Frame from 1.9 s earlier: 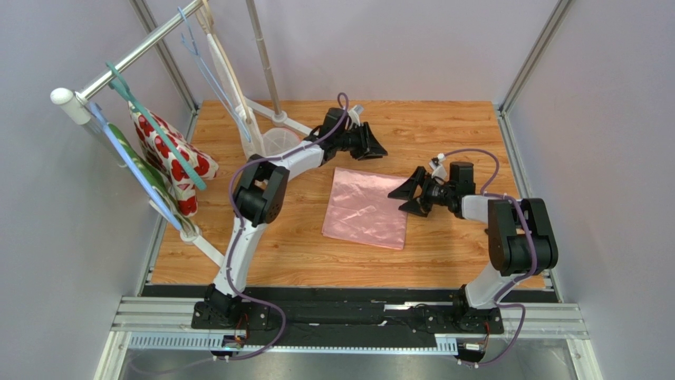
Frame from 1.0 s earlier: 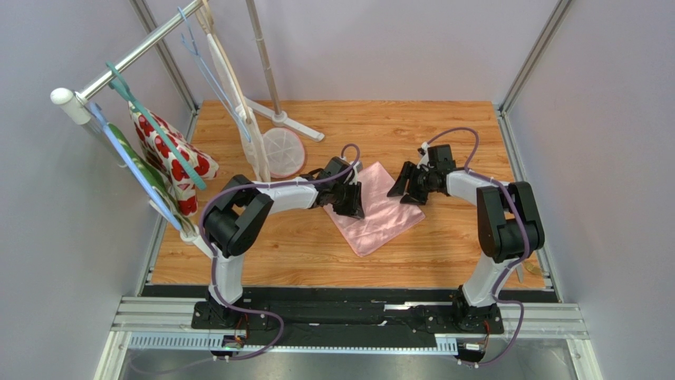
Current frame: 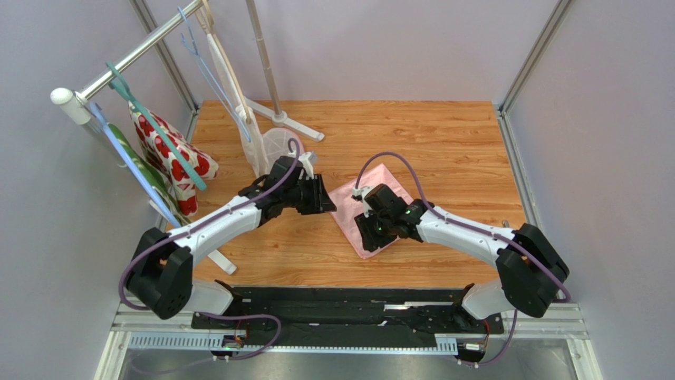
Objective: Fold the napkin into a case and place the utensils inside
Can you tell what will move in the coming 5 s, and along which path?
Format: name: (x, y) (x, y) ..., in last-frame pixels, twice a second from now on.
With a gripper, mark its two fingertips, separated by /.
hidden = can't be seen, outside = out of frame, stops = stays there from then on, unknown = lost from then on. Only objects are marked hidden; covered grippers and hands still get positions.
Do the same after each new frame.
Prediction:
robot's left gripper: (330, 210)/(336, 209) (327, 213)/(333, 212) (327, 214)/(333, 213) (327, 215)/(332, 214) (327, 205)/(333, 203) (337, 185)/(341, 183) (337, 184)/(341, 182) (344, 190)/(349, 189) stops
robot's right gripper: (365, 248)/(374, 243) (368, 259)/(374, 254) (367, 262)/(372, 258) (369, 253)/(369, 253) (372, 212)/(372, 212) (378, 179)/(378, 179) (377, 174)/(377, 174) (383, 169)/(383, 169) (383, 168)/(383, 168) (383, 170)/(384, 170) (384, 170)/(400, 169)

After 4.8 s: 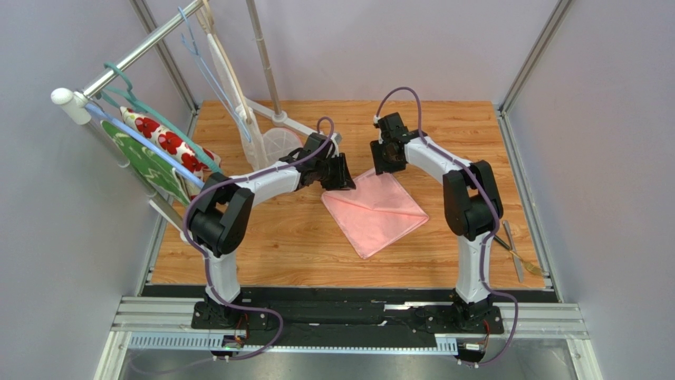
robot's left gripper: (349, 187)/(354, 186) (349, 190)/(354, 189) (339, 194)/(343, 193) (336, 195)/(340, 194) (331, 198)/(335, 197) (328, 196)/(332, 195) (325, 195)/(329, 194) (324, 198)/(329, 197) (333, 198)/(338, 197) stops
robot's right gripper: (380, 173)/(392, 171) (386, 192)/(400, 193) (401, 201)/(410, 205) (402, 199)/(411, 204) (406, 205)/(416, 210) (411, 210)/(421, 215) (409, 202)/(419, 207) (386, 172)/(398, 176) (377, 161)/(384, 161) (381, 169)/(387, 169) (379, 168)/(384, 167)

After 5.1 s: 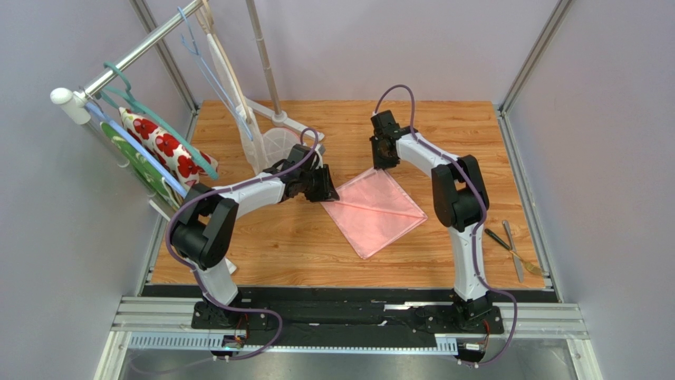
robot's left gripper: (334, 199)/(339, 198) (335, 198)/(339, 197) (338, 190)/(343, 189) (337, 191)/(341, 190) (332, 192)/(336, 191) (327, 195)/(331, 194) (321, 197)/(325, 196) (316, 197)/(320, 196) (324, 183)/(326, 182) (313, 194)/(316, 194) (334, 185)/(336, 185)
robot's right gripper: (379, 168)/(384, 168) (378, 167)/(378, 167) (377, 162)/(377, 162) stops

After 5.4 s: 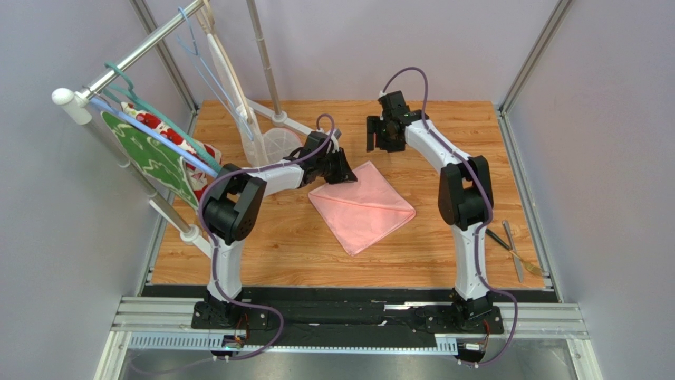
pink napkin: (363, 207) (363, 207) (363, 207) (364, 208) (367, 209) (370, 211) (370, 211) (378, 213) (390, 218) stops
robot's left gripper: (356, 179)/(357, 179) (359, 181)/(359, 181) (351, 186)/(351, 186) (351, 186)/(351, 186) (350, 186)/(350, 186) (354, 189)/(355, 188) (343, 188)/(344, 188) (343, 206)/(344, 206) (355, 230)/(366, 231) (334, 196)/(354, 193) (334, 200)/(351, 197)
robot's right gripper: (371, 150)/(390, 151) (389, 196)/(393, 197) (396, 204)/(396, 204) (409, 208)/(409, 209) (412, 211)/(413, 212) (421, 204)/(426, 206) (401, 210)/(406, 212) (407, 201)/(412, 203) (401, 170)/(422, 175) (383, 217)/(413, 213) (383, 224)/(413, 219)

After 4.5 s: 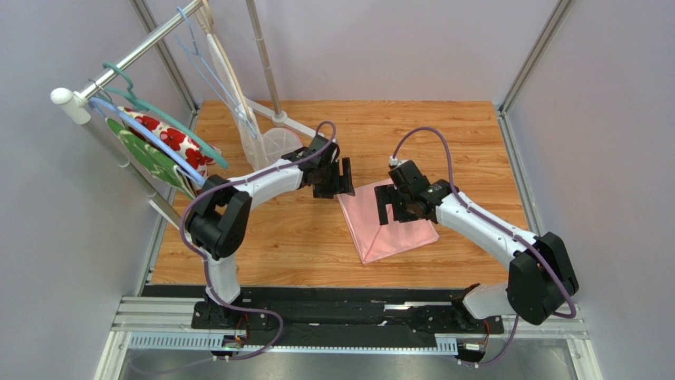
pink napkin: (389, 218) (389, 218) (389, 218) (390, 218) (391, 218) (392, 218) (392, 218) (374, 220) (301, 219) (296, 218) (305, 216)
robot's left gripper: (334, 197)/(354, 194) (336, 199)/(351, 196) (339, 197)/(346, 196) (346, 196)/(346, 196) (348, 196)/(348, 196) (348, 196)/(348, 196) (347, 196)/(347, 196) (331, 196)/(331, 196) (292, 167)/(292, 167) (326, 173)/(326, 173) (338, 174)/(338, 174)
robot's right gripper: (383, 220)/(413, 215) (382, 224)/(412, 219) (371, 235)/(400, 226) (352, 252)/(372, 240) (355, 251)/(366, 245) (363, 255)/(369, 252) (363, 255)/(364, 254) (350, 257)/(350, 257) (281, 246)/(281, 246) (312, 238)/(312, 238) (318, 240)/(318, 240)

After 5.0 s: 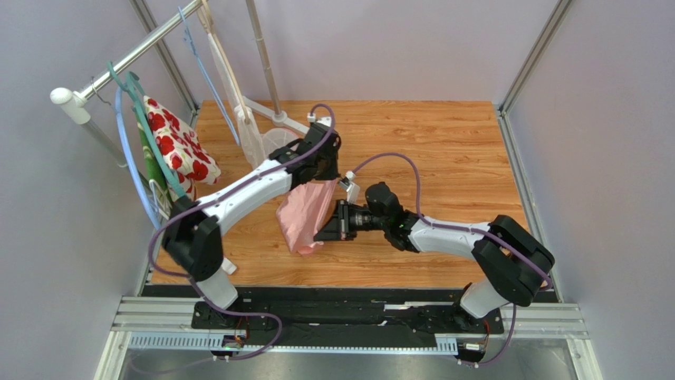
pink napkin: (306, 215) (261, 199) (287, 217) (313, 222) (313, 212) (267, 204) (240, 215) (305, 227) (327, 215) stops
robot's left gripper: (335, 171)/(335, 171) (255, 143)/(255, 143) (311, 163)/(311, 163) (363, 190)/(363, 190) (337, 158)/(337, 158) (248, 146)/(248, 146) (255, 155)/(255, 155) (349, 191)/(349, 191) (372, 189)/(372, 189) (369, 165)/(385, 169) (352, 186)/(367, 190)
robot's right gripper: (313, 238)/(313, 238) (242, 235)/(242, 235) (296, 234)/(296, 234) (347, 251)/(347, 251) (312, 229)/(312, 229) (248, 241)/(248, 241) (251, 245)/(251, 245) (334, 249)/(334, 249) (350, 247)/(350, 247) (360, 240)/(375, 245) (379, 186)/(398, 194)

